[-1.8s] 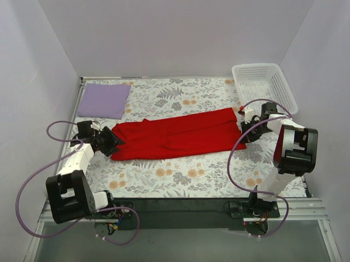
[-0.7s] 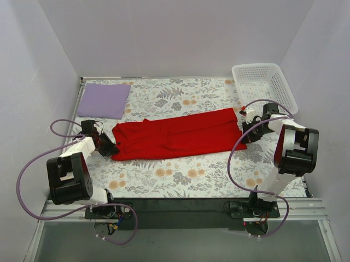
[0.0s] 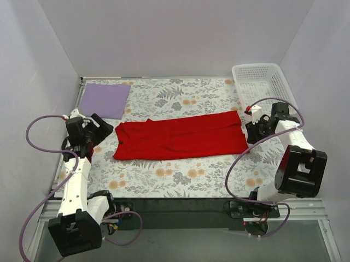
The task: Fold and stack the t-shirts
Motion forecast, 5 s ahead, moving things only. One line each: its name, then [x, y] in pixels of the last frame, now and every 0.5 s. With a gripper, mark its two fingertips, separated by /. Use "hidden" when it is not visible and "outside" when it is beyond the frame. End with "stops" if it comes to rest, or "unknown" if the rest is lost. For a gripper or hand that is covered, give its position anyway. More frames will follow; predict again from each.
red t-shirt: [180, 137] [180, 137] [180, 137] [180, 137] [183, 134] [193, 127] [197, 123] stops
robot's left gripper: [102, 135]/[112, 126] [111, 144]/[119, 135] [112, 142]/[120, 134] [112, 142]/[120, 134] [113, 141]/[120, 134] [116, 141]/[124, 134] [136, 150]/[141, 143] [144, 146]/[149, 140] [146, 145]/[152, 138] [146, 144]/[152, 138] [148, 140]/[153, 133]
robot's right gripper: [248, 142]/[253, 138] [197, 135]/[198, 127] [162, 121]/[167, 116] [155, 123]/[160, 119] [158, 123]/[158, 123] [189, 108]/[190, 107] [192, 106]/[198, 98] [216, 149]/[222, 134] [220, 150]/[226, 134] stops

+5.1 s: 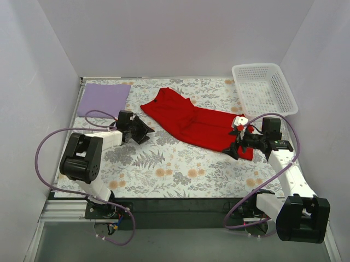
red t-shirt: [197, 123] [197, 123] [197, 123] [193, 123] [191, 122] [191, 122] [191, 126] [189, 136] stops
robot's left gripper: [149, 137]/[153, 131] [155, 125]/[158, 119] [156, 121]/[157, 120] [147, 121]/[150, 118] [127, 111]/[139, 105] [116, 134]/[132, 130] [115, 134]/[131, 130] [116, 134]/[132, 130] [130, 137]/[143, 135] [139, 132]/[146, 126] [143, 114]/[144, 113]
robot's right gripper: [221, 150]/[228, 134] [222, 149]/[229, 134] [222, 149]/[229, 133] [223, 149]/[230, 134] [225, 160]/[230, 143] [224, 161]/[226, 149] [222, 157]/[222, 157] [191, 174]/[190, 169] [209, 132]/[213, 124] [209, 136]/[214, 131] [212, 133]/[217, 128]

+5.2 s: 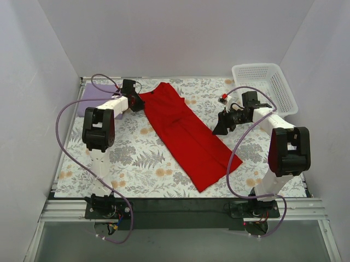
robot's left gripper: [142, 108]/[143, 108] [139, 109]/[146, 105] [129, 123]/[140, 121] [132, 134]/[142, 132] [132, 134]/[142, 132] [133, 134]/[143, 132] [133, 135]/[143, 133] [134, 135]/[144, 133] [135, 135]/[144, 133] [159, 146]/[167, 150] [183, 179]/[190, 191]
robot's right gripper: [212, 133]/[217, 128] [210, 131]/[215, 126] [183, 101]/[189, 102] [183, 94]/[188, 97] [183, 96]/[184, 97] [184, 93]/[184, 93] [178, 94]/[178, 94] [161, 104]/[162, 104] [167, 109]/[171, 104] [213, 138]/[215, 127] [229, 166]/[230, 149]

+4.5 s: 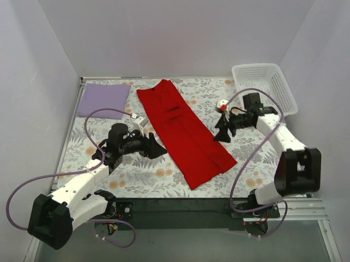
red t-shirt: [184, 134] [184, 134] [184, 134] [184, 134] [184, 134] [183, 134] [181, 135] [178, 130] [174, 121] [173, 118] [172, 118]
robot's left gripper: [159, 146]/[167, 150] [183, 180]/[190, 192] [187, 181]/[195, 195] [187, 181]/[196, 194] [195, 179]/[198, 183] [195, 181]/[196, 182] [189, 185]/[190, 186] [184, 171]/[185, 173] [166, 136]/[167, 137] [160, 126]/[161, 127] [157, 128]/[159, 128]
robot's right gripper: [213, 139]/[215, 127] [229, 166]/[230, 149] [228, 169]/[226, 150] [229, 171]/[226, 152] [230, 171]/[227, 154] [230, 173]/[227, 164] [224, 168]/[224, 168] [206, 149]/[206, 149] [187, 119]/[187, 119] [183, 113]/[183, 113] [180, 111]/[180, 111]

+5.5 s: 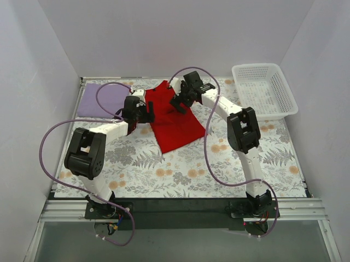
red t-shirt: [171, 117] [171, 117] [171, 117] [170, 116] [169, 116] [169, 116] [169, 116] [169, 116] [171, 120] [178, 131] [186, 142]
robot's left gripper: [142, 115]/[154, 115] [146, 115]/[157, 117] [149, 122]/[158, 123] [153, 123]/[155, 123] [147, 115]/[151, 114] [141, 120]/[148, 120] [155, 140]/[161, 151] [163, 145]/[167, 156] [162, 145]/[162, 146] [180, 177]/[180, 179] [174, 169]/[174, 171]
robot's right gripper: [179, 111]/[186, 98] [194, 123]/[197, 110] [193, 132]/[195, 122] [193, 134]/[194, 129] [193, 136]/[195, 131] [195, 137]/[197, 130] [204, 147]/[199, 133] [199, 139]/[196, 131] [197, 135]/[197, 135] [217, 168]/[217, 168] [212, 157]/[212, 157]

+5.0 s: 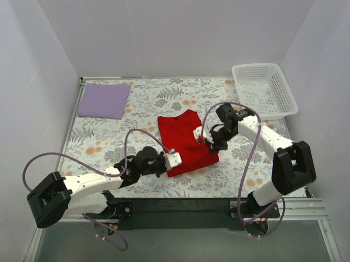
red t-shirt: [186, 143] [183, 129] [181, 118] [180, 117] [180, 117] [180, 117] [180, 117] [180, 116] [180, 116] [184, 131] [187, 141]
robot's left gripper: [172, 164]/[173, 165] [161, 112]/[162, 113] [159, 106]/[161, 108] [142, 99]/[156, 99] [147, 109]/[158, 115] [154, 105]/[161, 114] [156, 104]/[161, 110] [156, 103]/[161, 108] [160, 104]/[162, 106] [163, 110]/[163, 111] [171, 131]/[172, 132]
robot's right gripper: [210, 152]/[210, 152] [186, 99]/[186, 99] [188, 99]/[189, 98] [194, 106]/[201, 101] [193, 107]/[198, 97] [191, 102]/[192, 89] [186, 100]/[187, 89] [186, 102]/[187, 91] [186, 98]/[186, 95] [191, 107]/[191, 107] [199, 130]/[199, 130]

